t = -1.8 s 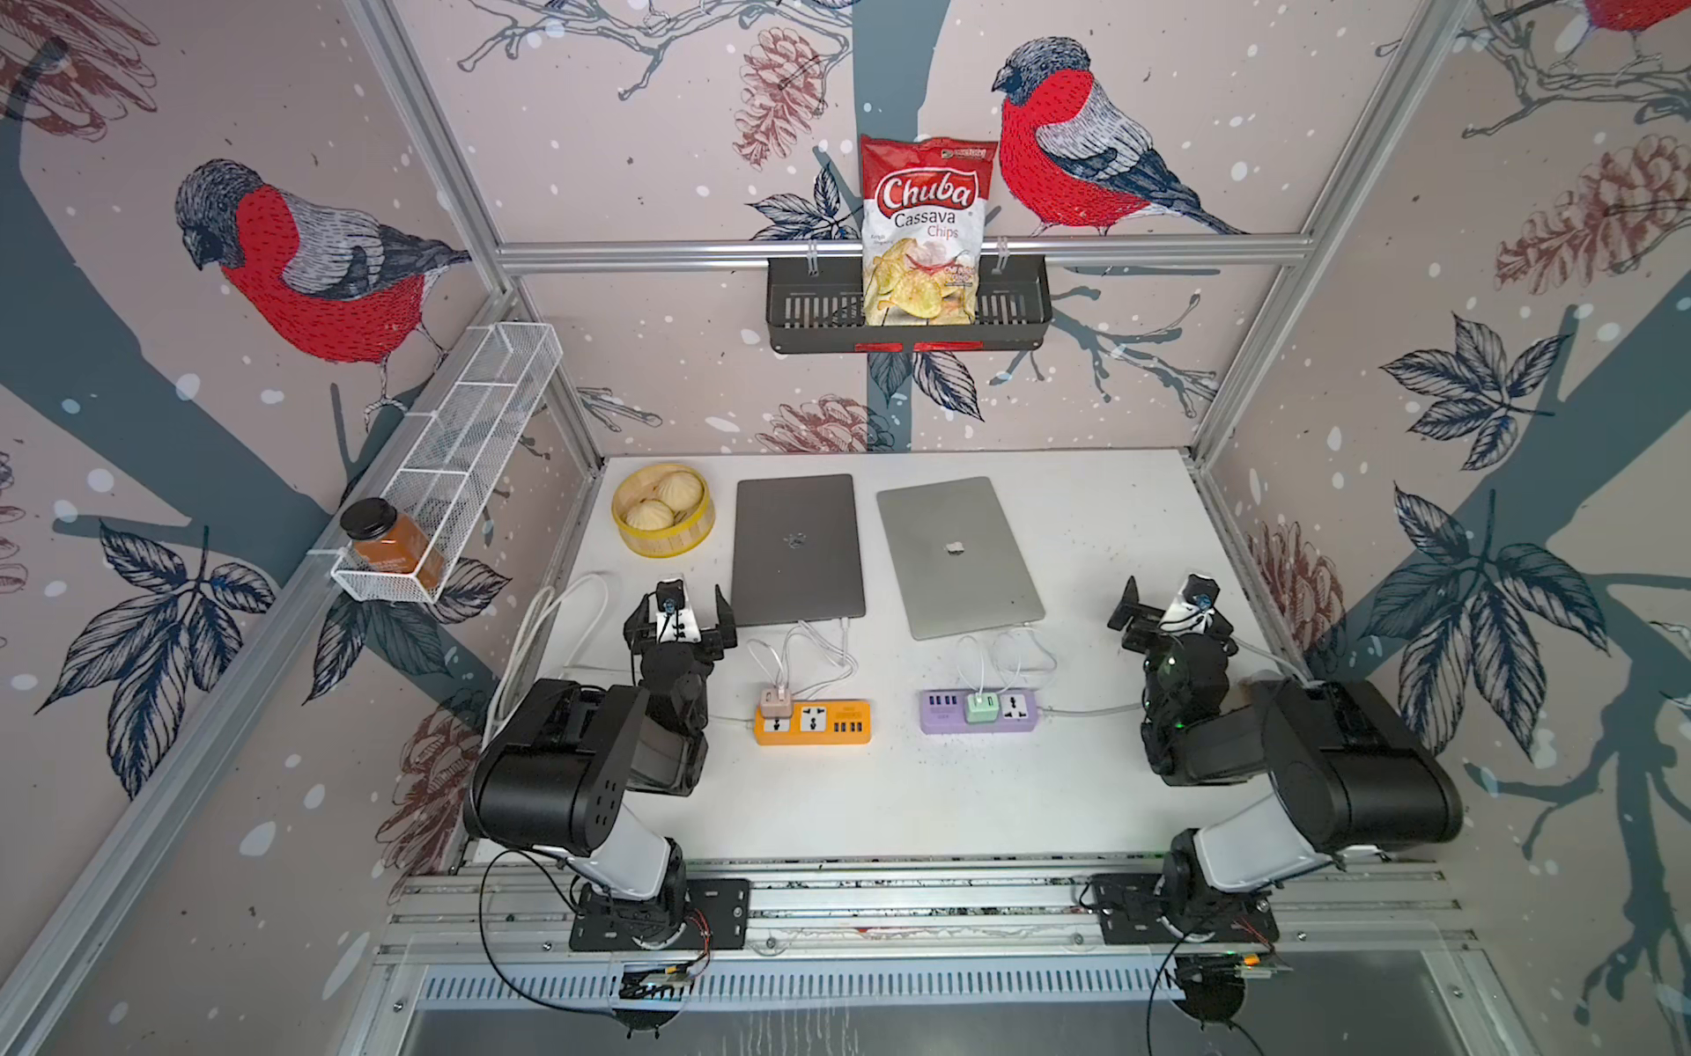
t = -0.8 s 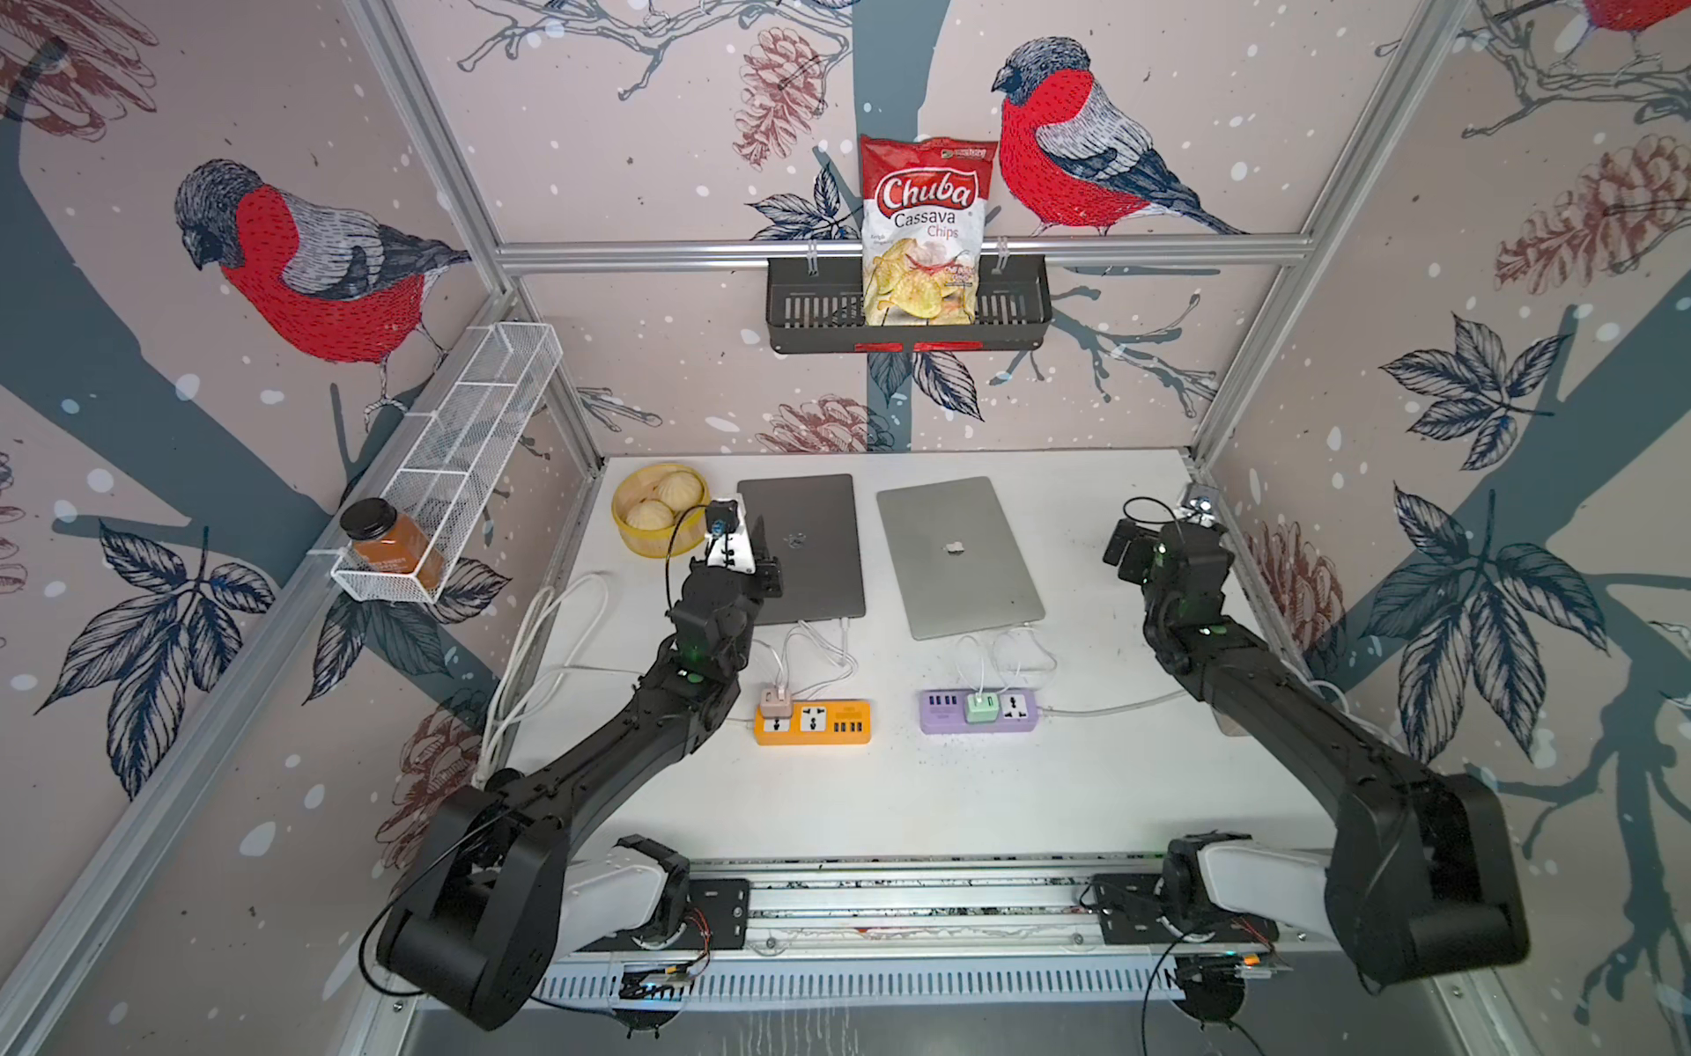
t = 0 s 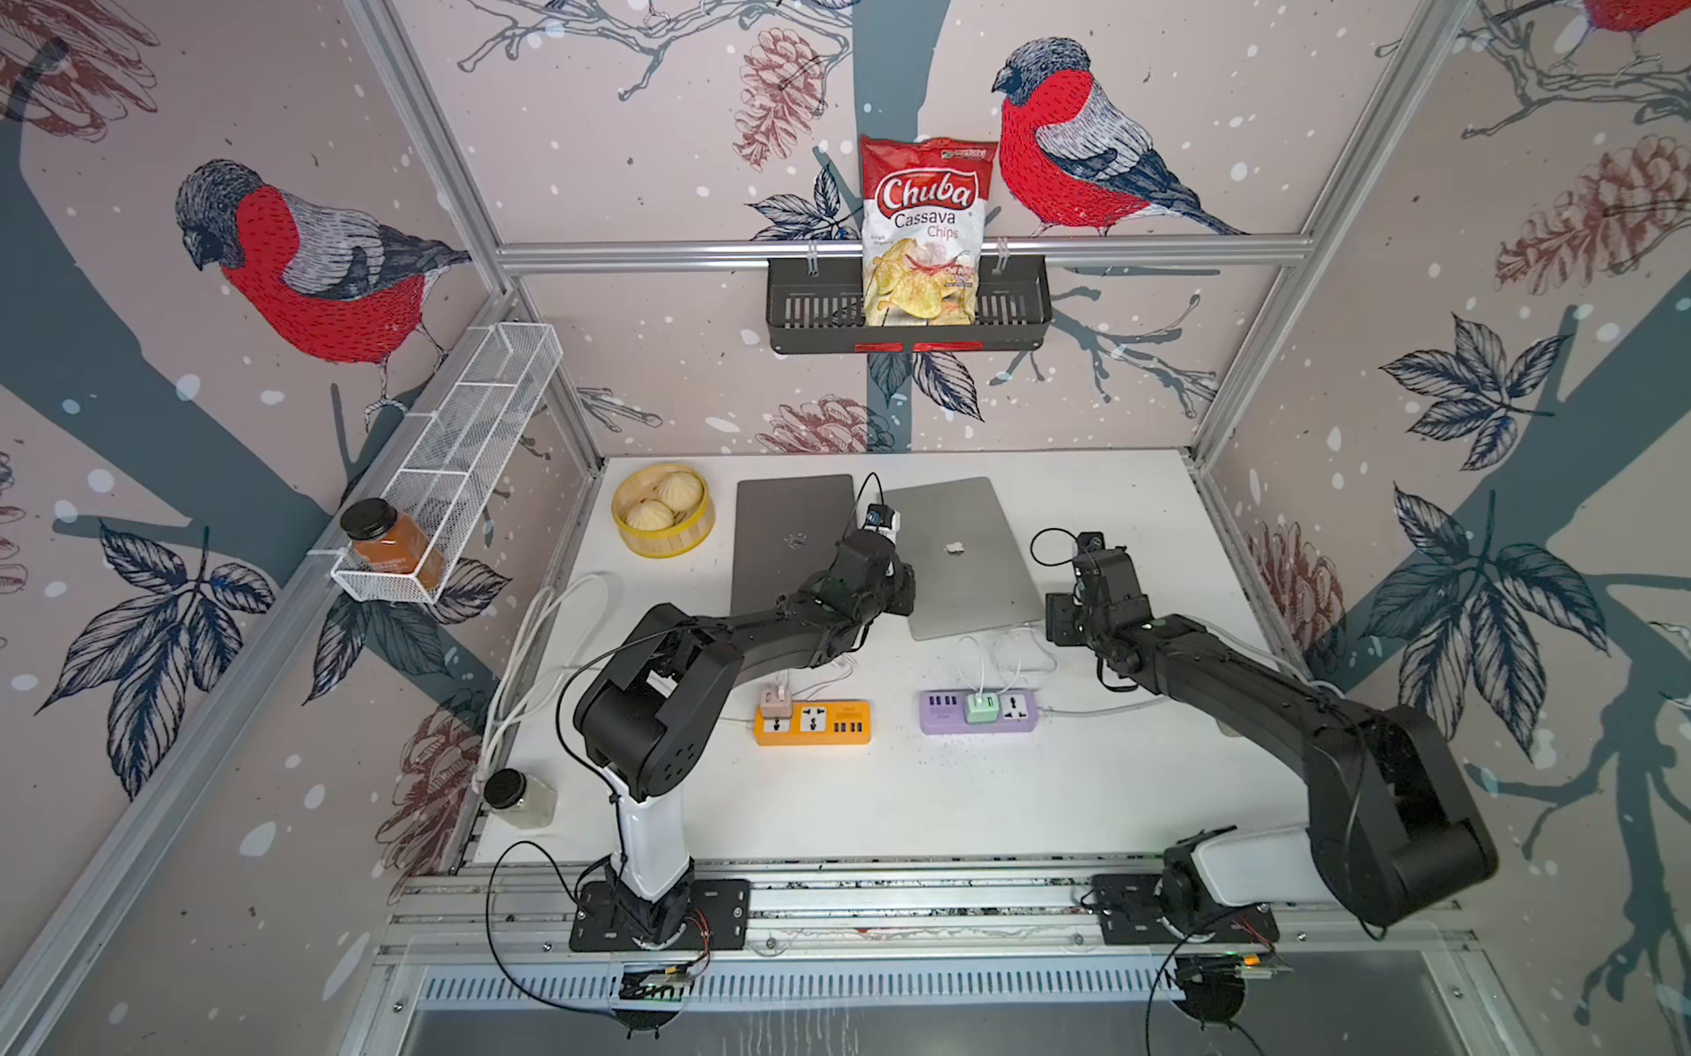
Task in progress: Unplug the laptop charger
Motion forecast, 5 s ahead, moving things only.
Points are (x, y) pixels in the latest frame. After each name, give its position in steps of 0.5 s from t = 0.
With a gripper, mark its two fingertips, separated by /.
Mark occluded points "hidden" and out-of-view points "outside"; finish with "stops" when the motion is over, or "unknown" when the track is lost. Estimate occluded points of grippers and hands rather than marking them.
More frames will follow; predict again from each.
white charging cable: (1015, 655) (1015, 655) (1015, 655) (1015, 655) (1015, 655) (1015, 655) (1015, 658) (1035, 660) (1055, 660) stops
robot's left gripper: (900, 566)/(911, 568) (908, 578)/(920, 579) (903, 592)/(914, 593) (899, 595)/(911, 595) (899, 595)/(911, 595) (899, 595)/(911, 595) (899, 596)/(911, 596) (897, 598)/(909, 598) (903, 591)/(916, 593) (915, 592)/(930, 595) (917, 641)/(933, 646)
robot's right gripper: (1051, 607)/(1095, 606) (1049, 616)/(1076, 616) (1039, 621)/(1060, 621) (1027, 626)/(1039, 625) (1017, 628)/(1031, 625) (1023, 627)/(1026, 627) (1022, 628)/(1026, 627) (1048, 635)/(1052, 635) (1114, 641)/(1118, 642) (1104, 630)/(1128, 634) (1096, 597)/(1143, 605)

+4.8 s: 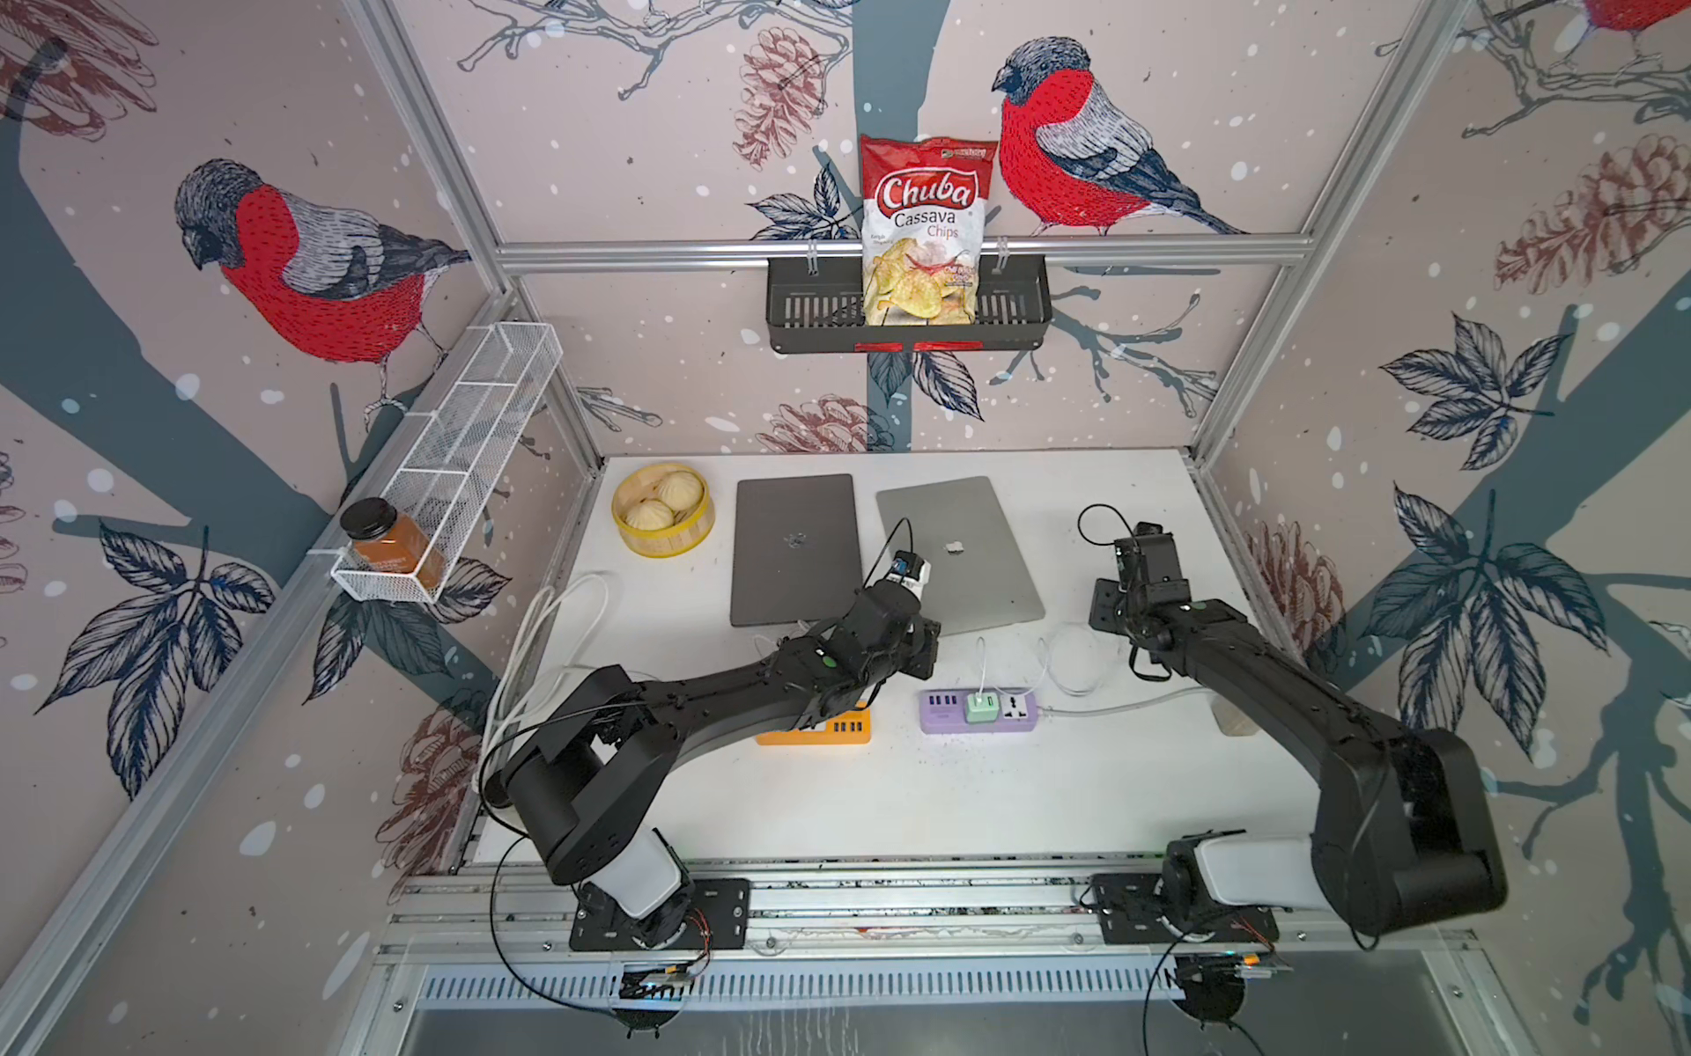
robot's left gripper: (923, 621)/(938, 626) (918, 670)/(934, 676) (915, 708)/(936, 732) (920, 722)/(937, 753) (949, 708)/(965, 739) (950, 694)/(967, 723) (955, 697)/(971, 727) (961, 692)/(976, 722) (966, 689)/(980, 718) (972, 694)/(980, 713) (975, 689)/(982, 704)
robot's right gripper: (1100, 600)/(1138, 607) (1060, 608)/(1107, 611) (999, 666)/(1040, 661) (975, 695)/(1005, 690) (978, 703)/(996, 699) (974, 701)/(989, 698) (969, 702)/(980, 699) stops

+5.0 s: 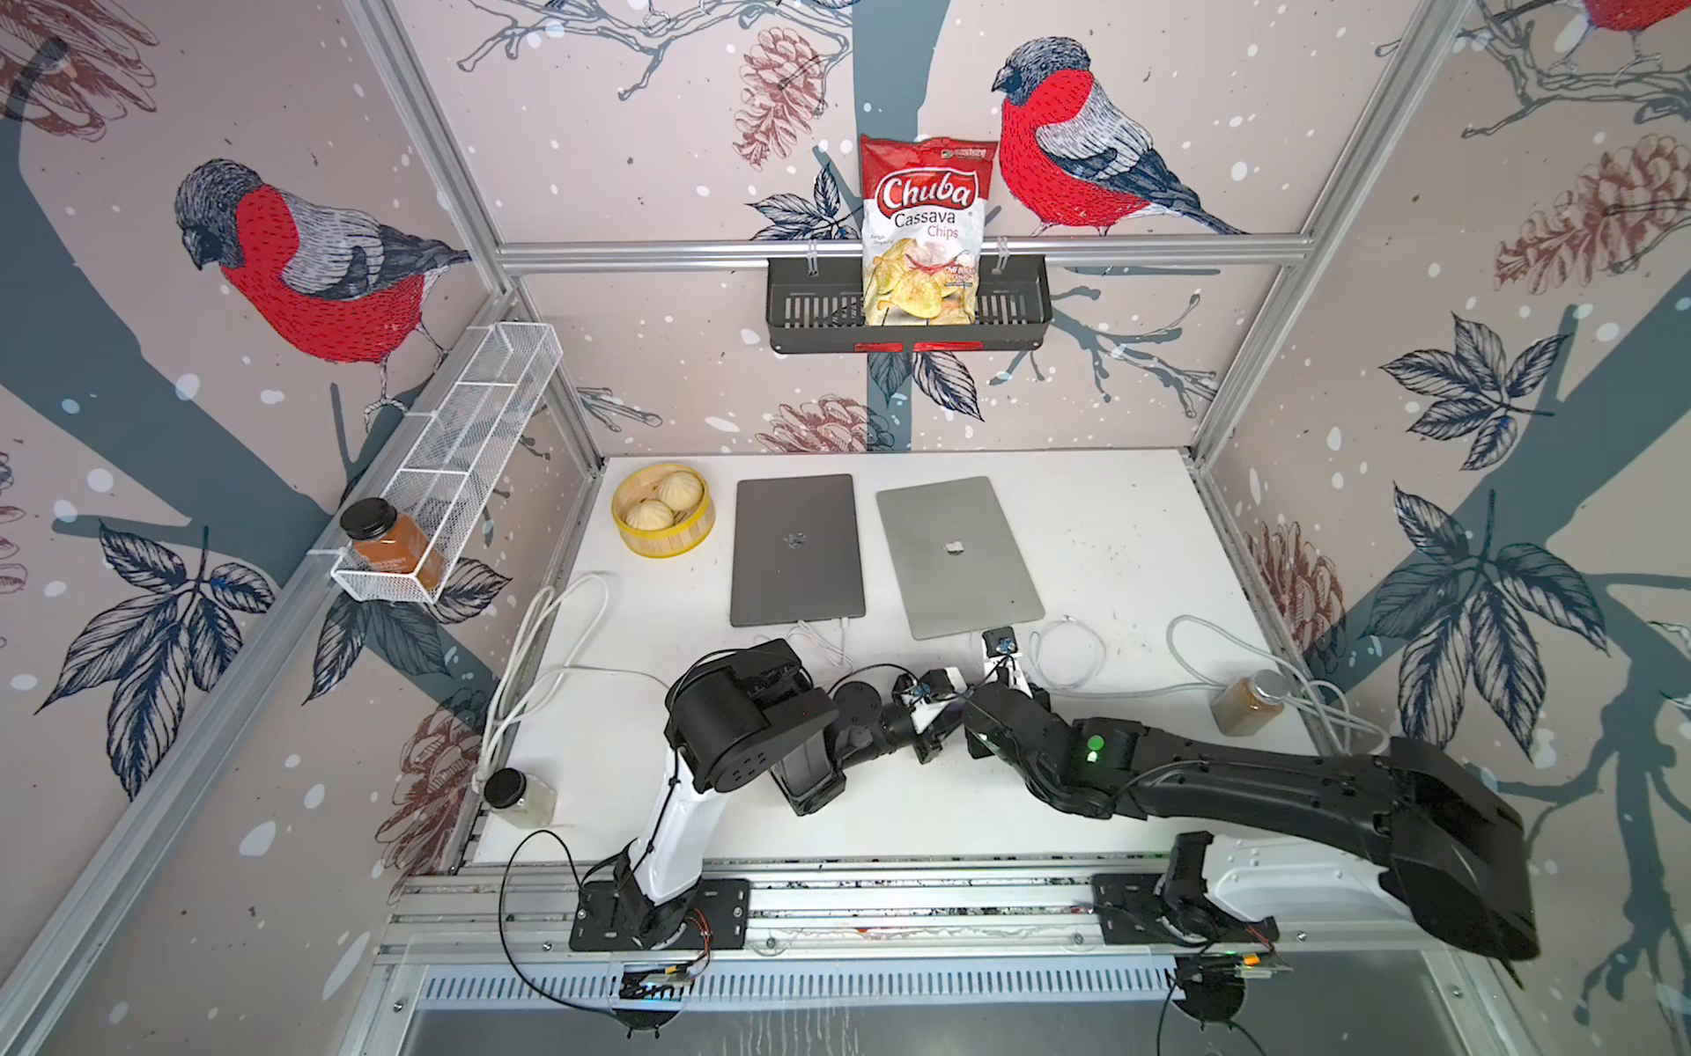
white charging cable: (1054, 652) (1053, 652) (1054, 652) hidden (1130, 645) stops
robot's left gripper: (975, 689)/(982, 704) (976, 686)/(983, 700) (972, 686)/(979, 700) (963, 688)/(970, 702) (969, 678)/(977, 691) (968, 679)/(976, 692) (966, 690)/(974, 704) (951, 679)/(969, 709) (932, 652)/(946, 663) (917, 673)/(927, 675) (917, 693)/(927, 694)
robot's right gripper: (974, 692)/(978, 690) (977, 688)/(981, 687) (977, 682)/(982, 681) (1109, 610)/(1113, 611) (1127, 597)/(1131, 598) (1106, 621)/(1146, 638) (1100, 619)/(1163, 642) (990, 664)/(1052, 661) (959, 689)/(1019, 681) (950, 693)/(1005, 685) (956, 695)/(1002, 689)

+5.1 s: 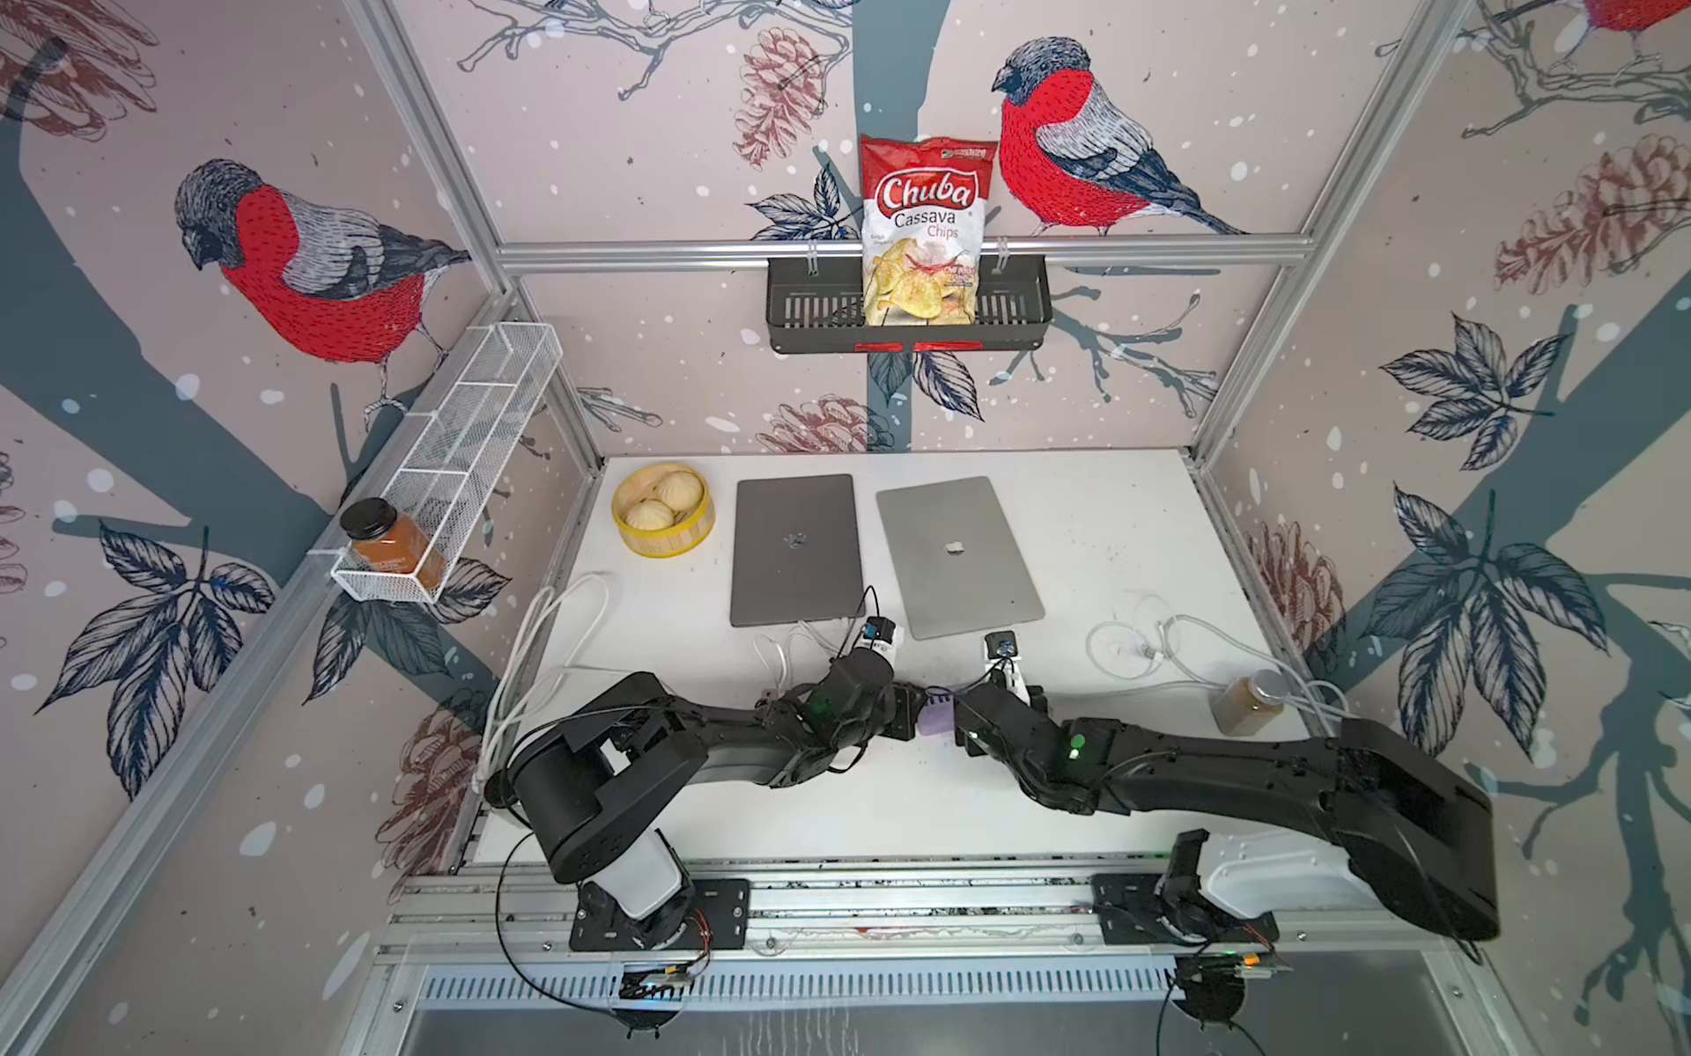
robot's left gripper: (917, 693)/(928, 695) (911, 702)/(924, 704) (915, 698)/(928, 700) (916, 696)/(929, 697) (915, 694)/(929, 695) (913, 694)/(927, 696) (927, 681)/(943, 686) (917, 661)/(936, 668) (902, 660)/(922, 667) (863, 632)/(886, 638) (834, 616)/(852, 619)
robot's right gripper: (956, 697)/(1004, 690) (953, 699)/(993, 693) (958, 698)/(988, 693) (961, 698)/(990, 694) (963, 694)/(991, 690) (998, 647)/(1027, 649) (1075, 578)/(1102, 583) (1071, 591)/(1097, 595) (1071, 589)/(1103, 594) (983, 568)/(1033, 565) (911, 601)/(953, 594)

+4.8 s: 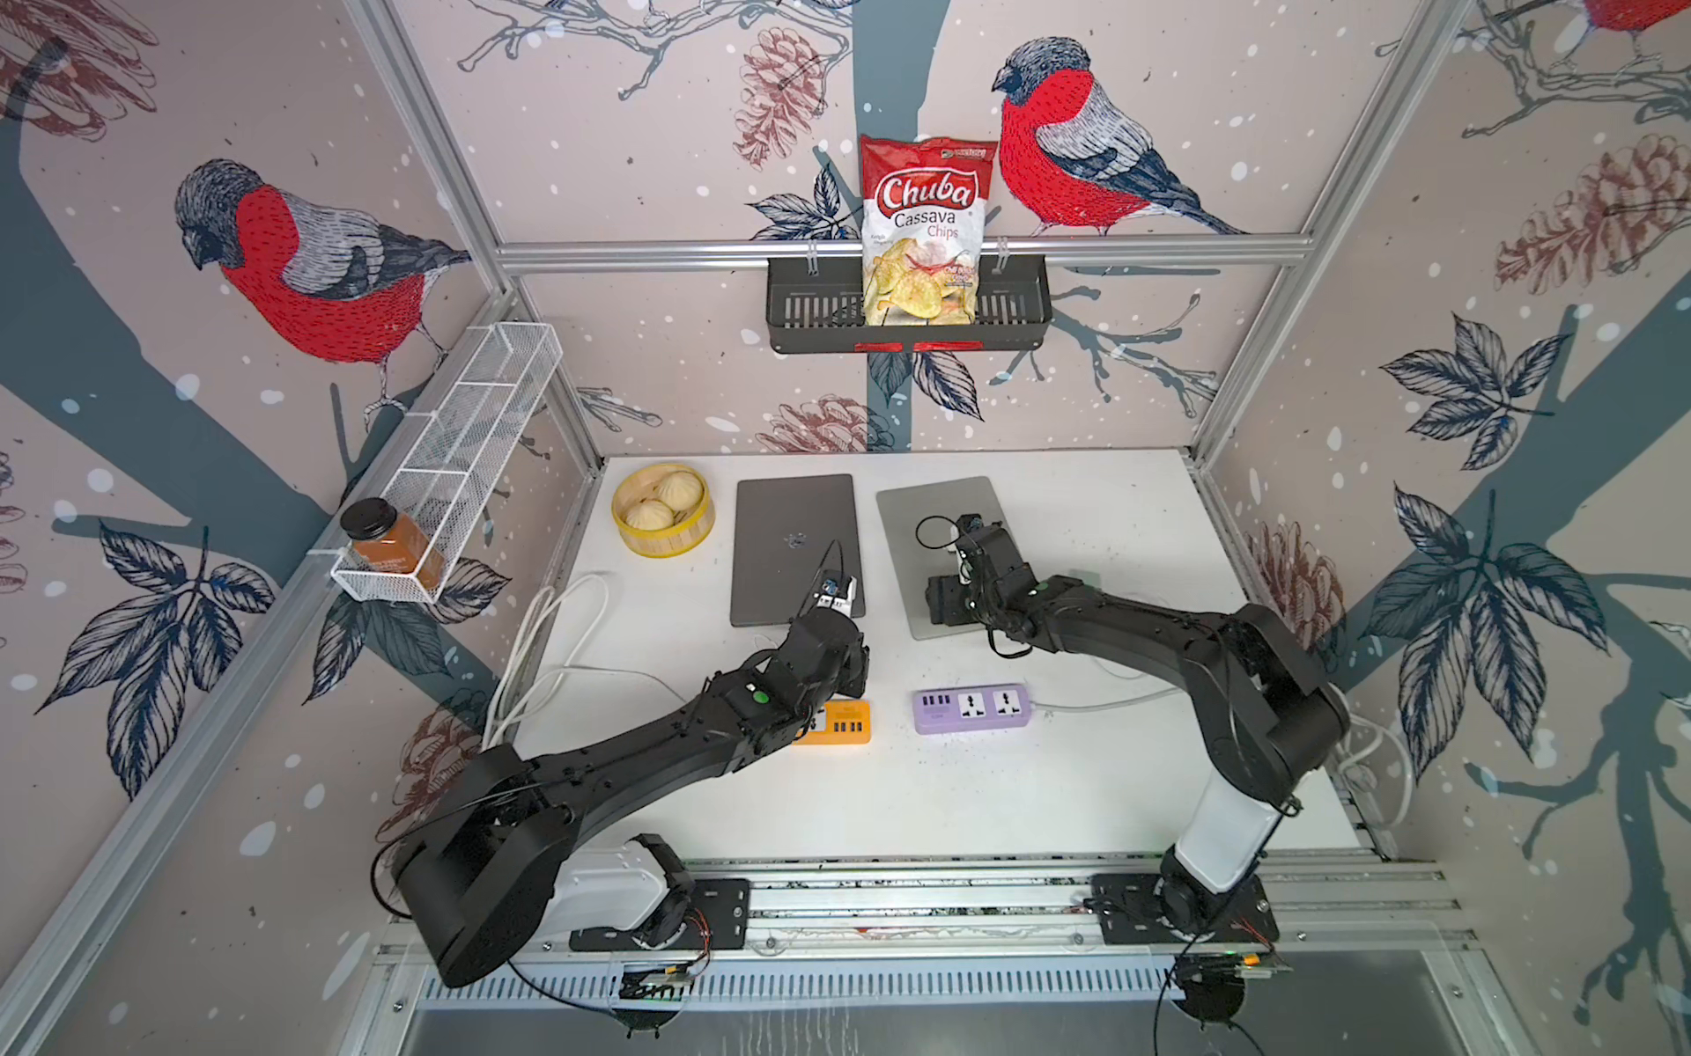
robot's left gripper: (843, 632)/(861, 636) (825, 574)/(842, 576) (786, 550)/(801, 549) (777, 596)/(791, 593) (778, 591)/(792, 589) stops
robot's right gripper: (926, 594)/(970, 588) (876, 618)/(912, 610) (838, 630)/(872, 624) (830, 632)/(855, 627) (829, 626)/(850, 623) (834, 624)/(847, 622) (840, 624)/(846, 623) (837, 626)/(844, 625) (835, 636)/(842, 635) (849, 641)/(855, 639) (863, 649)/(883, 645)

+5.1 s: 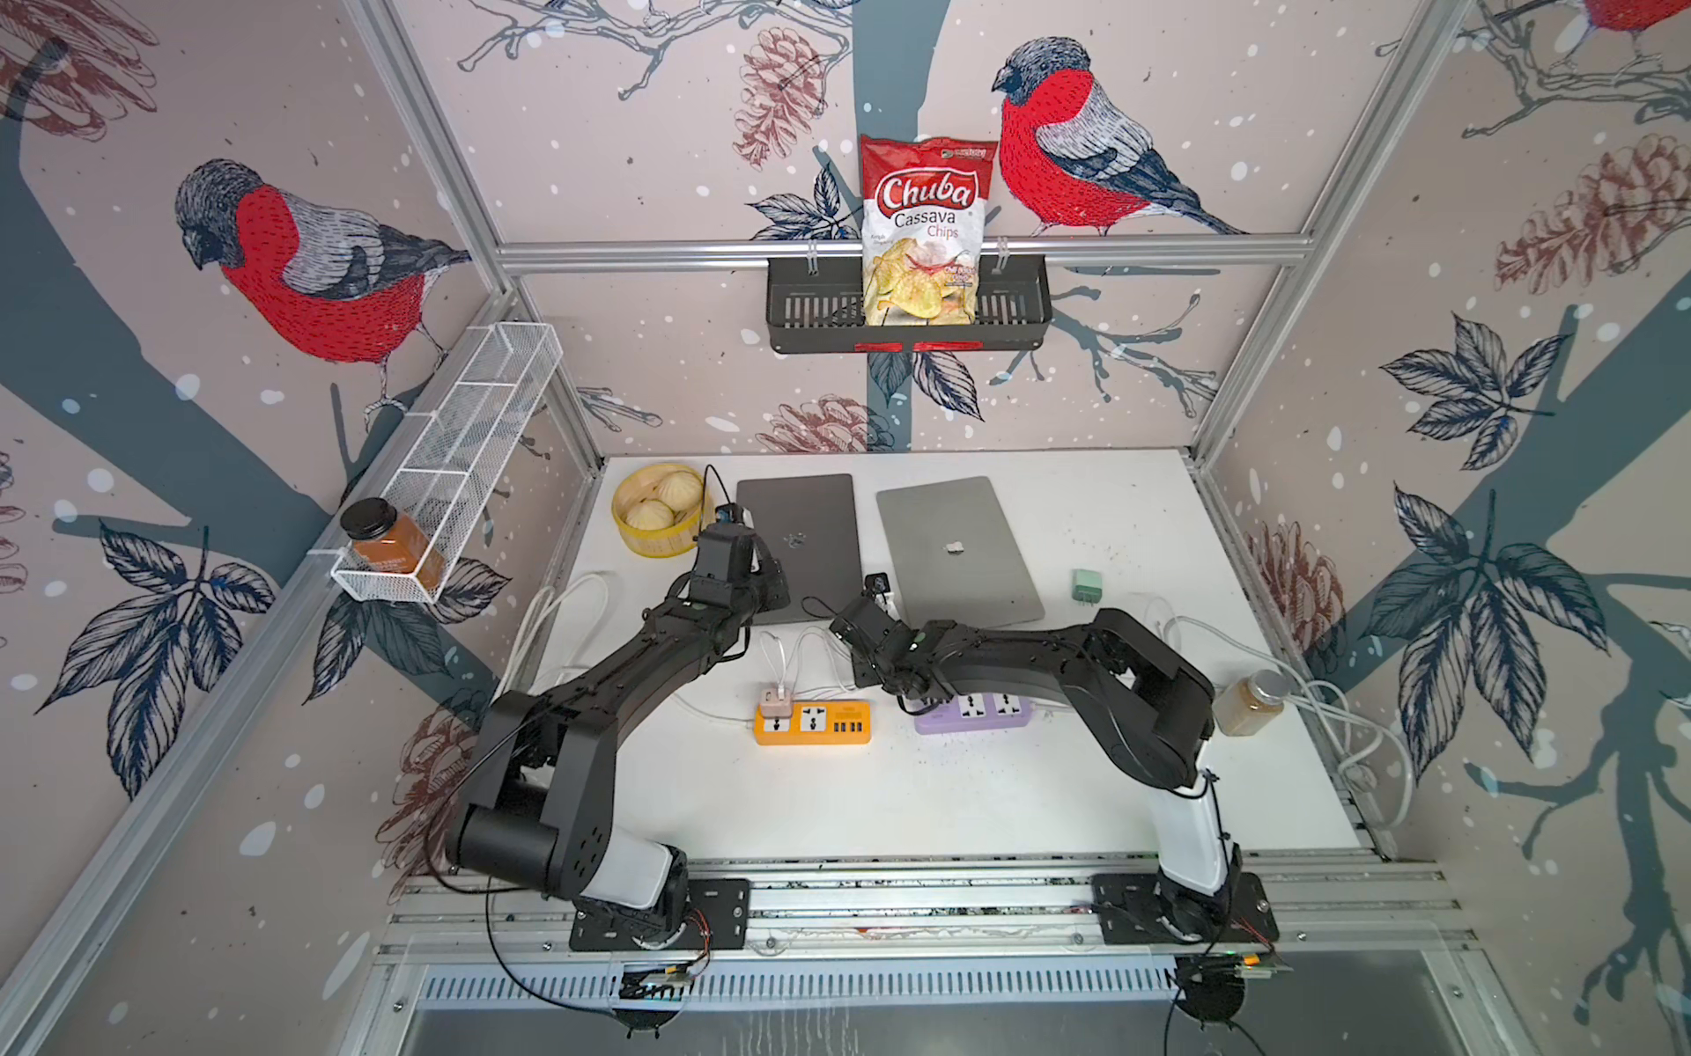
robot's left gripper: (764, 574)/(780, 570) (735, 618)/(754, 612) (742, 665)/(759, 658) (747, 689)/(761, 681) (756, 695)/(770, 688) stops
robot's right gripper: (863, 651)/(887, 646) (837, 646)/(874, 636) (788, 691)/(822, 676) (812, 708)/(835, 687) (782, 715)/(795, 693) (780, 699)/(791, 679) (779, 700)/(789, 682) (772, 696)/(780, 680) (777, 697)/(780, 689) stops

